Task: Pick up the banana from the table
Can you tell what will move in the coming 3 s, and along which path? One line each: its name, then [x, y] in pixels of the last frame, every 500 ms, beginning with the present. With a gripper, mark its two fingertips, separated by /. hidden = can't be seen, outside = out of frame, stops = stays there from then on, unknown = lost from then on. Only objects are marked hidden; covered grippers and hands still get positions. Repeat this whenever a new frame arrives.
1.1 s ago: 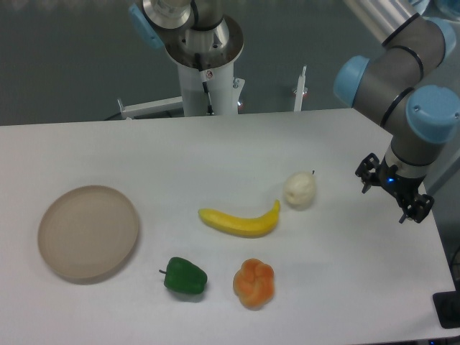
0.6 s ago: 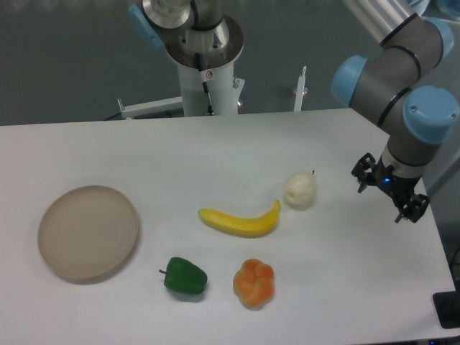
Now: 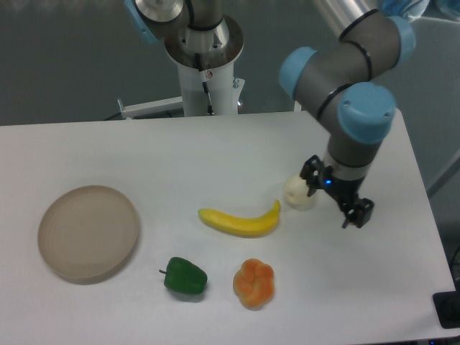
yellow banana: [241, 223] [241, 223] [240, 223] [239, 222] [241, 222] [257, 224] [270, 226]
gripper: [340, 224]/[308, 196] [319, 244]/[290, 215] [276, 231]/[254, 202] [260, 235]/[240, 205] [251, 228]/[247, 221] [270, 223]/[268, 221] [307, 223]/[306, 221]

